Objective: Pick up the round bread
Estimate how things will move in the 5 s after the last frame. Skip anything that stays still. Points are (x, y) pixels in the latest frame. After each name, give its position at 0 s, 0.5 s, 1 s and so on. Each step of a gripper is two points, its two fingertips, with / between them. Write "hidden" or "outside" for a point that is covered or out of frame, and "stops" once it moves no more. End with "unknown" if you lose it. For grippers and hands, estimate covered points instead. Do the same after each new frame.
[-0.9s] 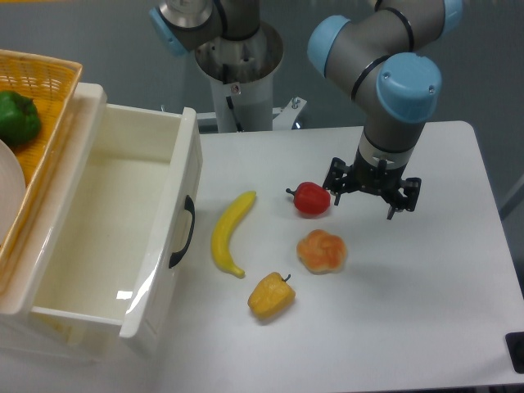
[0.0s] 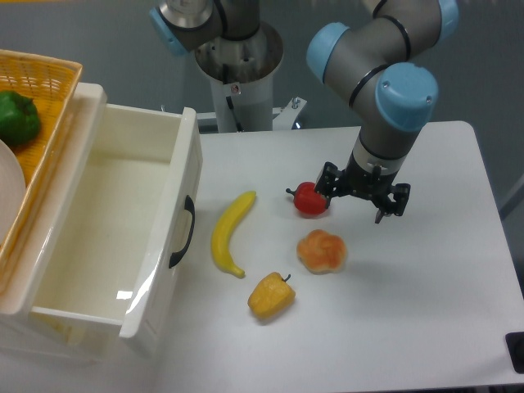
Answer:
gripper: (373, 218)/(327, 205) (362, 229)/(318, 217) (360, 242)/(317, 231) (355, 253)/(314, 241) (356, 258)/(315, 246) (351, 258)/(311, 246) (349, 260)/(309, 247) (348, 261)/(308, 249) (335, 260)/(315, 254) (327, 257)/(327, 257) (336, 259)/(336, 259)

